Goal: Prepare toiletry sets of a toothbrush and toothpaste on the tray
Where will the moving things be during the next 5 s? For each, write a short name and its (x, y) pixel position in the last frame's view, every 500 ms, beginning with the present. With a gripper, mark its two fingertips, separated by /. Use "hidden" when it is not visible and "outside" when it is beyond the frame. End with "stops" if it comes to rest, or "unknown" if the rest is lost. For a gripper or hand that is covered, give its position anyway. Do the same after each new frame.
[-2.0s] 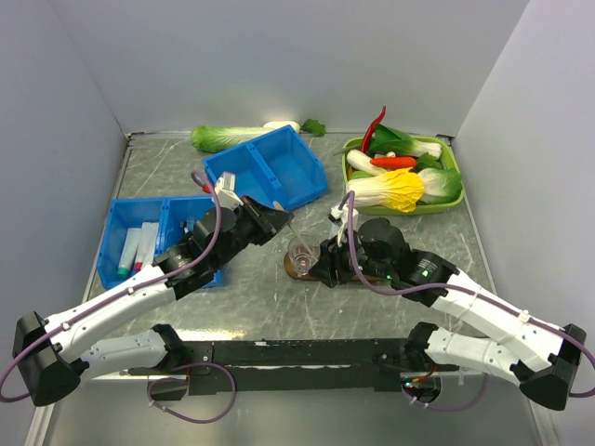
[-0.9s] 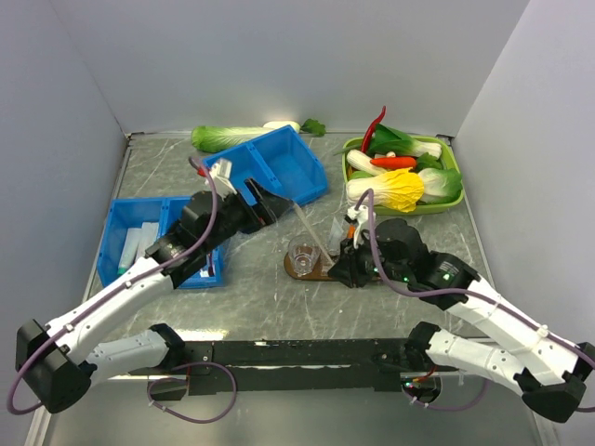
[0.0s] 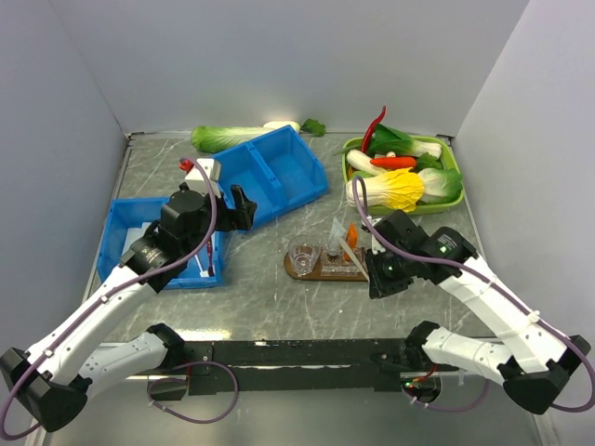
pale grey toothbrush: (354, 259) (356, 262) (357, 264) (359, 270) (360, 273) (360, 273) (360, 271) (357, 267) stops
robot's right gripper: (373, 295)/(377, 293) (370, 296)/(374, 294) (373, 299)/(377, 299) (375, 306)/(380, 305) (375, 307)/(380, 306) (375, 307)/(380, 306) (375, 306)/(379, 305) (371, 298)/(375, 298) (369, 293)/(373, 292) (365, 288)/(378, 286) (359, 280)/(382, 276)

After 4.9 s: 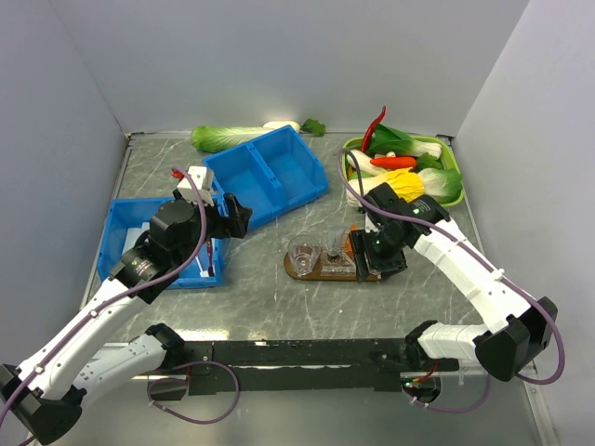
red toothbrush: (209, 248) (209, 248) (209, 248) (209, 248) (209, 248) (209, 248) (209, 248) (207, 248) (206, 247) (200, 235) (202, 218)
robot's left gripper: (218, 205)/(250, 209) (216, 208)/(248, 212) (182, 205)/(213, 200) (186, 215)/(199, 212) (197, 227)/(204, 226) (201, 237)/(207, 236) (204, 240)/(211, 239) (204, 240)/(208, 239) (206, 238)/(206, 238) (197, 218)/(197, 218) (197, 204)/(197, 204)
robot's right gripper: (359, 280)/(382, 277) (359, 275)/(385, 271) (350, 251)/(372, 247) (348, 255)/(366, 250) (350, 260)/(367, 254) (354, 260)/(371, 253) (354, 262)/(371, 256) (354, 263)/(371, 257) (356, 265)/(373, 259) (354, 262)/(372, 256) (340, 245)/(359, 240)

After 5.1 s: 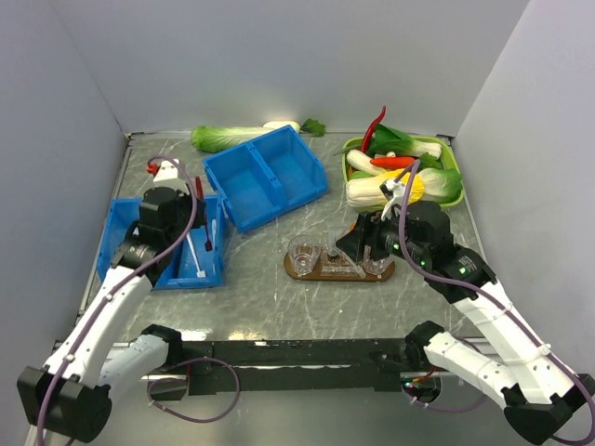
red toothbrush: (204, 214) (261, 233) (295, 254) (319, 266) (324, 260) (329, 257) (332, 259) (333, 257) (335, 249) (333, 254) (328, 265)
robot's left gripper: (203, 203)/(203, 203) (278, 232)/(278, 232) (324, 255)/(324, 255) (327, 254)/(327, 254) (308, 252)/(335, 268) (315, 275)/(332, 291) (319, 284)/(325, 290) (324, 292)/(325, 292) (326, 294)/(326, 294) (315, 290)/(315, 291) (306, 308)/(306, 308)
robot's right gripper: (338, 242)/(357, 236) (326, 232)/(343, 226) (320, 229)/(336, 225) (326, 233)/(327, 232) (336, 229)/(336, 229) (341, 227)/(342, 226) (347, 228)/(348, 227) (348, 228)/(349, 227) (350, 229)/(354, 226) (361, 231)/(387, 223) (380, 232)/(410, 226)

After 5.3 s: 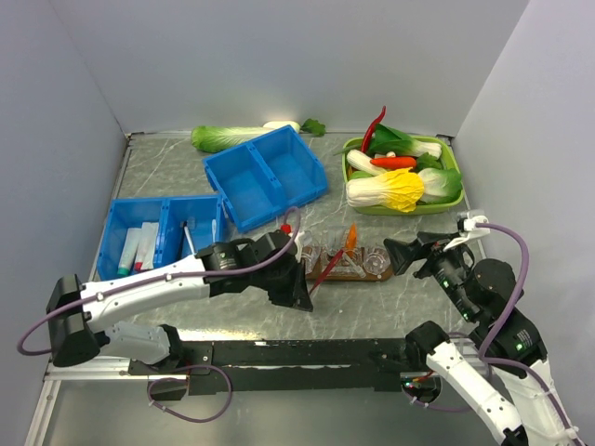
red toothbrush: (325, 272) (323, 271) (322, 271) (322, 269) (321, 267) (321, 267) (323, 266) (325, 264) (327, 261) stops
robot's left gripper: (310, 308)/(311, 308) (305, 303)/(305, 303) (304, 305)/(305, 305) (305, 301)/(306, 301) (305, 299)/(305, 299) (306, 297)/(306, 297) (307, 295)/(308, 295) (309, 291)/(310, 291) (311, 289)/(312, 289) (313, 287)/(313, 287) (311, 286)/(317, 286)
robot's right gripper: (386, 237)/(417, 231) (393, 241)/(424, 236) (393, 242)/(424, 236) (393, 242)/(424, 236) (394, 243)/(426, 238) stops

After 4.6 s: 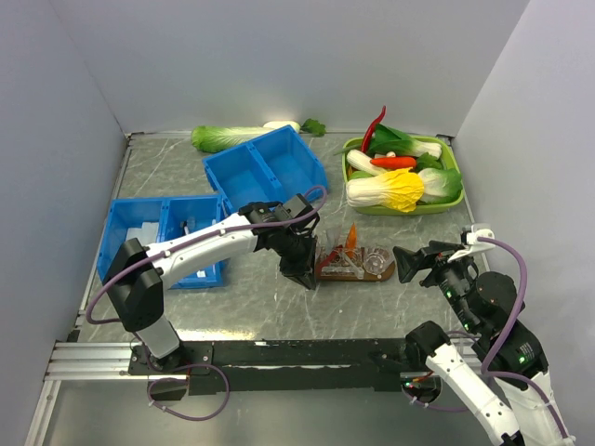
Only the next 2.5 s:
robot's left gripper: (313, 287)/(313, 287) (310, 285)/(318, 285) (306, 280)/(323, 281) (300, 268)/(327, 271) (268, 222)/(300, 223) (224, 209)/(256, 206)

